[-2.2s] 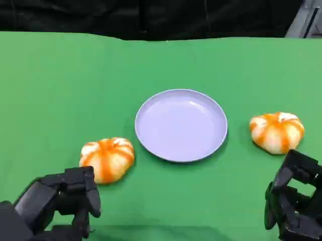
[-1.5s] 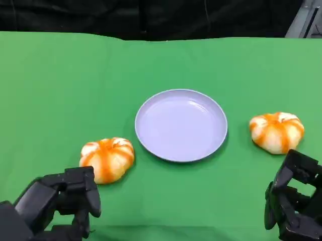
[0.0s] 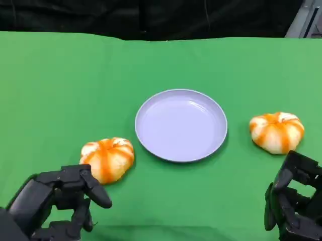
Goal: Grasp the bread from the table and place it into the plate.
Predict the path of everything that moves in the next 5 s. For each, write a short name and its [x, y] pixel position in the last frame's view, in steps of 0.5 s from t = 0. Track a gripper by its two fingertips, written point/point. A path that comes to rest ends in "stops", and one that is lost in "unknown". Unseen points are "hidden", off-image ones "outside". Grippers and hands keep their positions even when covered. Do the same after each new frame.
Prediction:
left gripper: [88, 200]/[109, 205] [88, 200]/[109, 205] [89, 200]/[109, 201] [96, 198]/[109, 179] [103, 197]/[110, 157] [109, 195]/[110, 140] [112, 189]/[112, 141] [116, 183]/[115, 142] [117, 182]/[116, 142] [118, 181]/[116, 142] [119, 180]/[117, 142]

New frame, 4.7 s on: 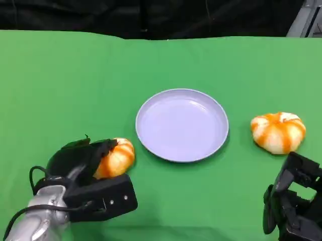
orange-striped bread roll: [108, 161] [108, 161] [108, 161] [108, 160] [106, 152] [110, 132] [153, 106] [177, 103] [171, 129] [170, 138] [168, 138]
left gripper: [118, 181]/[117, 142] [119, 179]/[117, 142] [119, 178]/[117, 142] [118, 175]/[118, 142] [114, 163]/[117, 143] [119, 146]/[118, 126] [158, 123]/[162, 101] [181, 120]/[186, 99] [183, 138]/[189, 113] [187, 140]/[192, 93] [157, 157]/[160, 132]
right gripper: [271, 187]/[267, 232] [272, 188]/[268, 233] [272, 189]/[269, 234] [272, 189]/[269, 234] [272, 188]/[269, 234] [272, 190]/[268, 235] [269, 192]/[265, 237] [264, 195]/[261, 239] [261, 195]/[258, 240] [261, 194]/[258, 240] [264, 191]/[261, 236]

